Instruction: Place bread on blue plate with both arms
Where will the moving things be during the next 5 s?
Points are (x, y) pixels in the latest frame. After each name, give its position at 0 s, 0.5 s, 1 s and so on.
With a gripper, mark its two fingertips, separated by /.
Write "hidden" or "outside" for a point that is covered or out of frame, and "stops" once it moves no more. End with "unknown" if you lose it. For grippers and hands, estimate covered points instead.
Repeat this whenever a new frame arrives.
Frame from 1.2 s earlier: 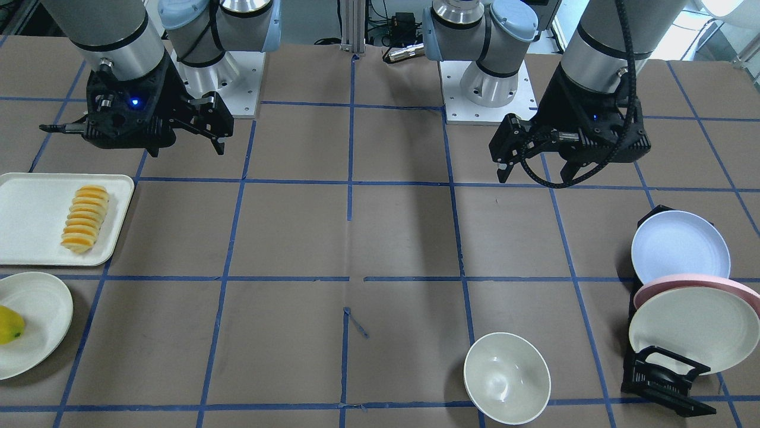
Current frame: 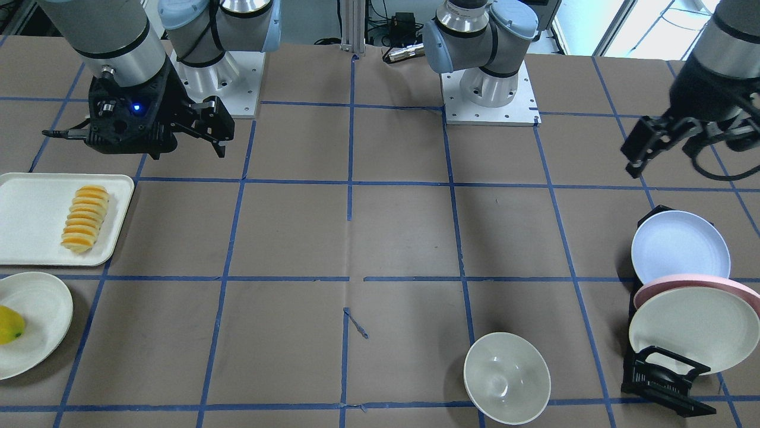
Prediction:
ridged yellow bread: (85, 219) (85, 219) (85, 219) (85, 219) (85, 219) (84, 217) (78, 214) (91, 211) (120, 207) (160, 201) (199, 195)
light blue plate: (680, 250) (680, 250) (681, 250) (681, 250) (682, 250) (682, 244) (680, 229) (670, 192) (598, 200) (491, 234) (383, 268)
robot's left gripper: (684, 156)/(632, 173) outside/(741, 177) (749, 185)/(734, 216) (723, 203)/(710, 232) (710, 214)/(702, 234) (701, 219)/(701, 220) (704, 198)/(704, 198) (709, 149)/(709, 149) (631, 164)/(631, 164) (503, 233)/(503, 233) (410, 264)/(410, 264)
robot's right gripper: (221, 153)/(163, 155) (207, 176)/(152, 180) (149, 201)/(101, 207) (114, 205)/(67, 211) (104, 215)/(59, 222) (102, 218)/(66, 224) (82, 217)/(73, 218) (86, 217)/(80, 218) (129, 205)/(124, 206) (175, 201)/(169, 201) (209, 197)/(204, 198)

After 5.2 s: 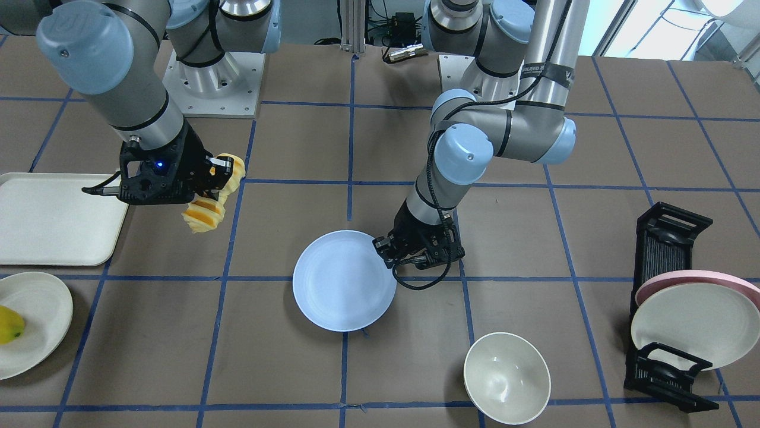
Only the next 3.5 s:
ridged yellow bread: (214, 193) (258, 202) (300, 213) (323, 238) (341, 259) (335, 267) (329, 275) (328, 277)
robot's left gripper: (391, 264)/(391, 264) (397, 265)/(389, 268) (435, 256)/(390, 264) (468, 187)/(412, 186) (495, 150)/(437, 150) (519, 155)/(460, 154) (528, 159)/(469, 156) (528, 157)/(469, 155)
robot's right gripper: (217, 196)/(212, 197) (268, 192)/(263, 192) (301, 214)/(296, 215) (325, 247)/(320, 248) (345, 256)/(335, 258) (356, 255)/(318, 262) (307, 235)/(256, 246) (240, 169)/(181, 181)

